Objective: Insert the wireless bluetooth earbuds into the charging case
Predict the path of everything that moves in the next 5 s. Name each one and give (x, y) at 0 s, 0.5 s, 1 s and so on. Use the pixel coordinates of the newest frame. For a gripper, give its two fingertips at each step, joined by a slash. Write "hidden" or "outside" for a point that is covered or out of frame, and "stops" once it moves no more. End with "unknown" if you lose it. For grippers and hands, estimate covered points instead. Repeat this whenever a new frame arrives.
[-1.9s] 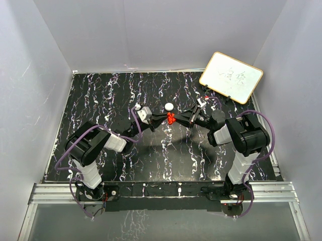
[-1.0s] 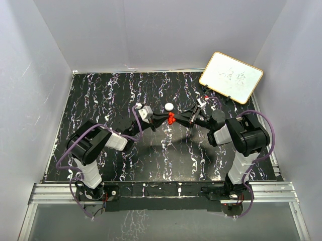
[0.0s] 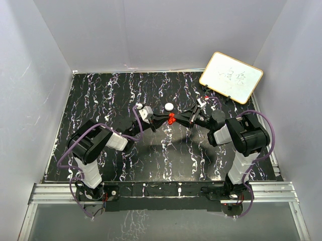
robot's left gripper: (169, 116)/(170, 117) (169, 116)/(170, 117) (169, 116)/(170, 117) (169, 116)/(170, 117) (169, 116)/(170, 118) (166, 112)/(170, 118) (157, 102)/(164, 110) (149, 110)/(163, 119) (158, 115)/(171, 127) (159, 109)/(173, 121) (160, 108)/(173, 119)

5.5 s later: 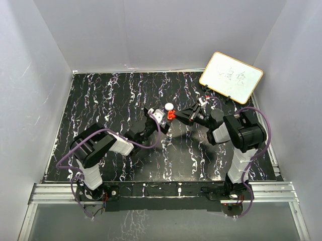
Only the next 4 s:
red charging case: (171, 115) (171, 116) (171, 118) (172, 119) (175, 120) stops
robot's left gripper: (158, 107)/(172, 119) (157, 108)/(171, 119) (150, 110)/(165, 120) (129, 104)/(148, 107) (127, 111)/(145, 112) (125, 110)/(143, 110) (118, 112)/(136, 109) (111, 109)/(130, 104) (98, 102)/(117, 95)
robot's right gripper: (174, 113)/(173, 115) (174, 115)/(174, 117) (174, 117)/(174, 119) (174, 119)/(175, 120) (177, 120)/(178, 121) (175, 115)/(182, 121) (191, 110)/(201, 118) (217, 99)/(224, 112) (216, 98)/(223, 110)

